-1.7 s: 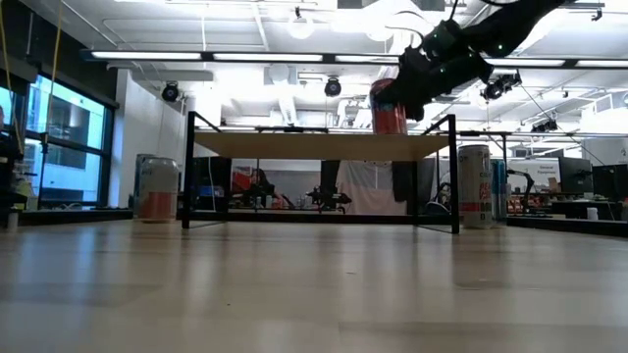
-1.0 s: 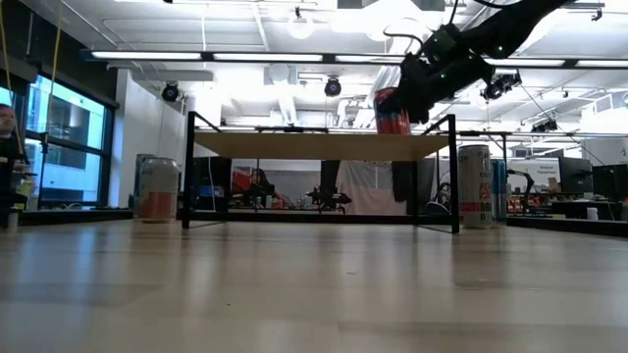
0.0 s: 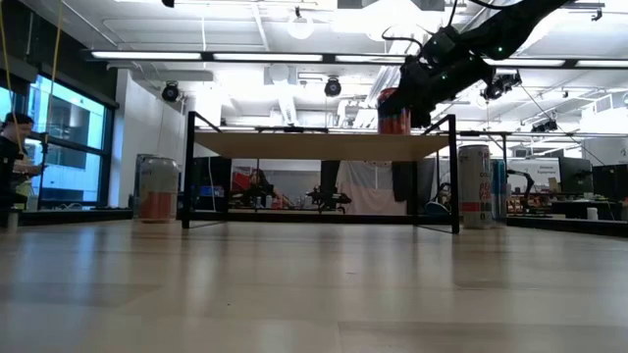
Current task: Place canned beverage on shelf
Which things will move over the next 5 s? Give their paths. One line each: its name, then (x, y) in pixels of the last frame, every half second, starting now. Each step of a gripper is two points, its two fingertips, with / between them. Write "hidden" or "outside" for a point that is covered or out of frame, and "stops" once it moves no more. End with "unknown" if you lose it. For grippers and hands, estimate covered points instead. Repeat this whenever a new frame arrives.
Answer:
robot's right gripper: (379, 112)/(385, 129) (392, 98)/(398, 116) (415, 76)/(418, 96) (404, 15)/(411, 60) (387, 53)/(418, 82) (380, 102)/(420, 112) (373, 99)/(412, 103) (378, 106)/(416, 109) (378, 110)/(415, 114) stops

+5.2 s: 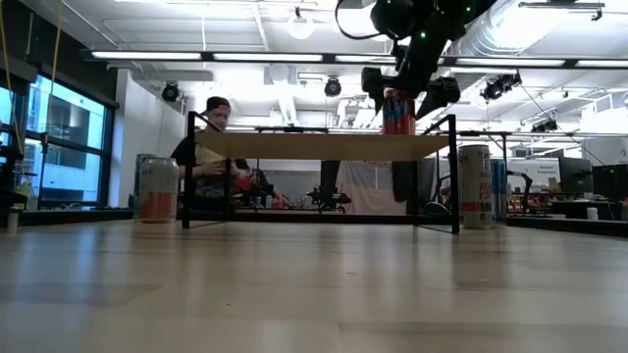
orange Fanta can with blue logo: (398, 115) (395, 115) (383, 113) (390, 111) (394, 114) stops
robot's right gripper: (377, 115)/(414, 120) (375, 121)/(401, 125) (362, 120)/(377, 124) (378, 114)/(384, 124) (378, 112)/(382, 122) (378, 114)/(383, 123) (378, 115)/(385, 124) (384, 108)/(390, 119) (402, 88)/(405, 102) (404, 63)/(413, 76) (400, 26)/(409, 60)

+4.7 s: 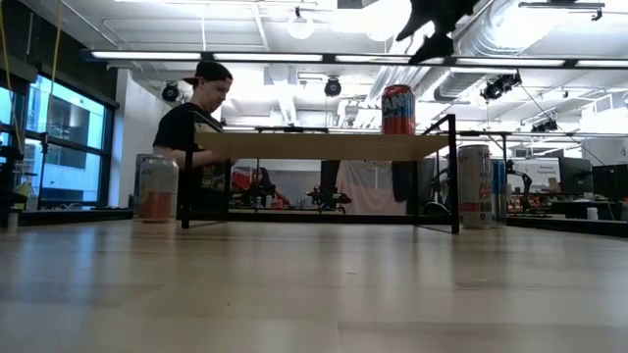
robot's right gripper: (396, 41)/(407, 64) (403, 6)/(408, 48) (423, 29)/(424, 60) (439, 72)/(439, 75) (413, 100)/(413, 100) (398, 115)/(398, 115) (395, 110)/(395, 110) (401, 111)/(401, 111) (393, 106)/(393, 106) outside outside

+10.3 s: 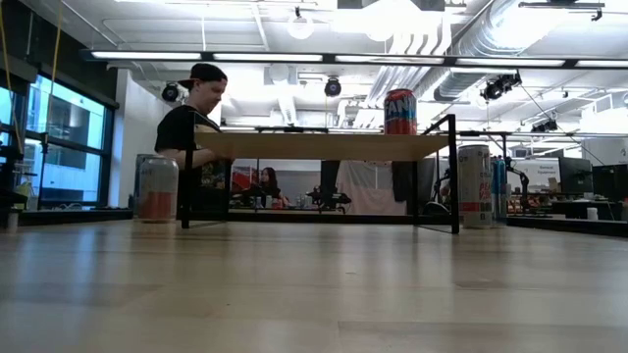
orange soda can: hidden (378, 16) (382, 60) (373, 89) (372, 95) (378, 97) stops
robot's left gripper: outside outside (307, 12)/outside (319, 54)/(324, 49) (323, 75)/(328, 67) (329, 87)/(334, 79) (323, 86)/(329, 78) (307, 84)/(312, 75) (288, 60)/(292, 47) (280, 48)/(286, 33) (274, 49)/(279, 34)
robot's right gripper: outside outside (387, 32)/(395, 48) (373, 65)/(386, 78) (370, 67)/(386, 81) (369, 69)/(388, 84) (369, 63)/(388, 80) (380, 43)/(401, 60) (405, 16)/(428, 36) (351, 46)/(383, 62) (370, 51)/(402, 48)

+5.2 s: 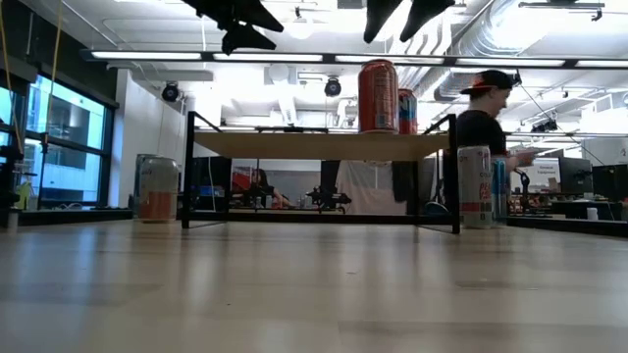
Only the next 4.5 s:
orange soda can: (378, 97) (378, 97) (378, 97) (378, 97) (378, 97) (378, 97) (380, 98) (382, 100) (385, 101) (343, 94)
robot's left gripper: (274, 49)/(279, 34) (274, 48)/(279, 34) (274, 49)/(280, 34) (275, 48)/(280, 33) (275, 48)/(280, 33) (275, 48)/(280, 34) (275, 48)/(280, 34) (275, 48)/(280, 34) (275, 46)/(280, 32) outside
robot's right gripper: (370, 42)/(402, 43) (361, 51)/(395, 57) (416, 51)/(455, 52) (414, 46)/(452, 76) (360, 60)/(400, 77) (366, 70)/(411, 76) (367, 84)/(411, 91) (360, 91)/(402, 92) (366, 94)/(396, 94) (322, 77)/(343, 83)

